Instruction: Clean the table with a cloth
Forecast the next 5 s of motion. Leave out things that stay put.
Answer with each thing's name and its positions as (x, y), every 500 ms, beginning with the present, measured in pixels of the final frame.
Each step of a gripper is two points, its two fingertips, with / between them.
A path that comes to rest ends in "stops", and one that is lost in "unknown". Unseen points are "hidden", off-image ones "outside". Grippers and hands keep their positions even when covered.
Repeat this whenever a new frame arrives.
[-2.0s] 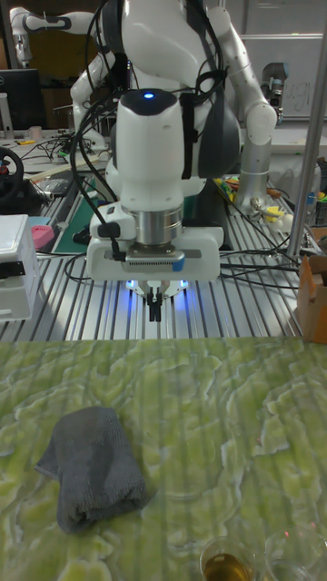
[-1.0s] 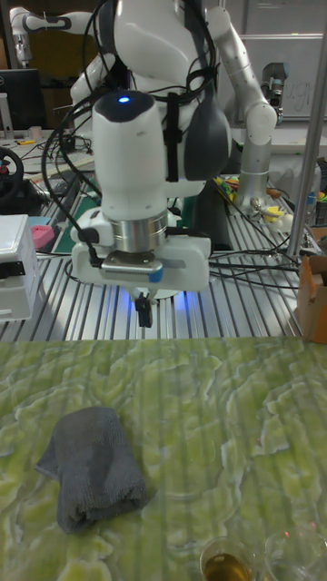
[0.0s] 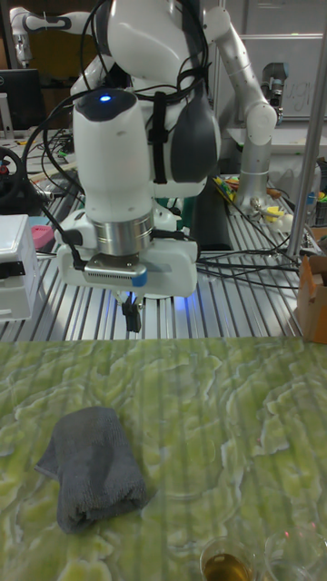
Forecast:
robot gripper: (130, 330)/(136, 331) (130, 330)/(136, 332) (130, 331)/(136, 332) (122, 342)/(128, 343) (108, 360)/(114, 362) (94, 378)/(100, 380) (87, 396)/(93, 398) (83, 414)/(90, 415) (80, 432)/(87, 433) (75, 434)/(92, 436) (66, 434)/(103, 438)

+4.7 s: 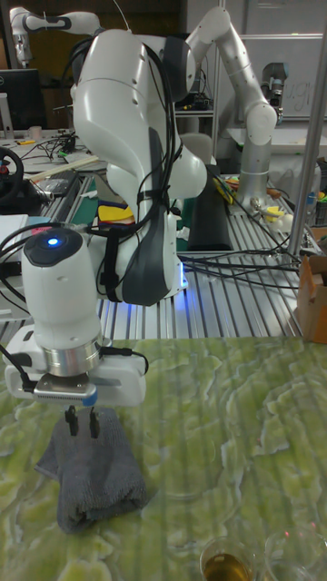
gray folded cloth: (93, 469) (93, 469) (93, 469) (93, 469) (93, 469) (93, 470) (93, 470) (93, 471) (93, 472) (92, 472) (102, 467)
robot gripper: (74, 435)/(95, 438) (60, 434)/(108, 439) (58, 438)/(112, 443) (59, 444)/(114, 447) (62, 447)/(112, 450) (65, 450)/(109, 453) (69, 454)/(107, 456) (72, 457)/(104, 459) (76, 460)/(101, 461) (79, 463)/(99, 464) (89, 457)/(107, 458)

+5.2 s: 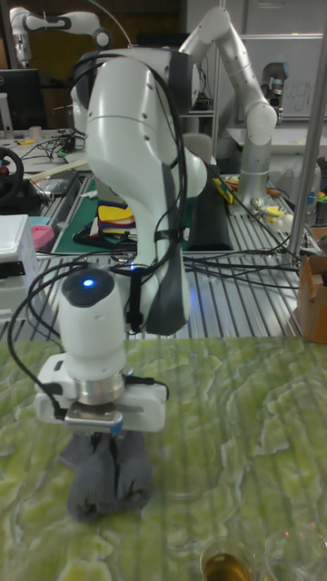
gray folded cloth: (108, 464) (135, 447) (158, 434) (165, 436) (166, 437) (168, 438) (183, 436) (197, 439) (207, 444) (209, 449) (202, 452)
robot gripper: (96, 452)/(113, 454) (123, 436)/(141, 440) (147, 423)/(164, 429) (154, 424)/(171, 430) (154, 425)/(172, 430) (155, 427)/(173, 430) (170, 425)/(188, 429) (184, 428)/(202, 432) (196, 434)/(214, 438) (199, 439)/(216, 443) (192, 442)/(210, 445)

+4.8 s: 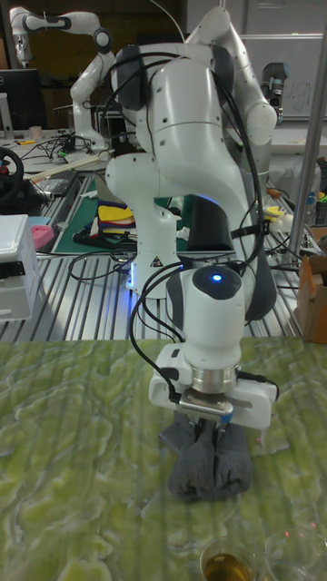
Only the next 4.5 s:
gray folded cloth: (207, 451) (196, 453) (184, 454) (173, 455) (165, 456) (155, 457) (171, 455) (187, 453) (200, 451) (171, 454)
robot gripper: (197, 442)/(215, 445) (185, 442)/(202, 445) (173, 443)/(190, 446) (160, 443)/(178, 446) (153, 444)/(171, 446) (145, 444)/(162, 446) (160, 442)/(178, 445) (176, 440)/(194, 443) (188, 439)/(206, 442) (158, 441)/(176, 444)

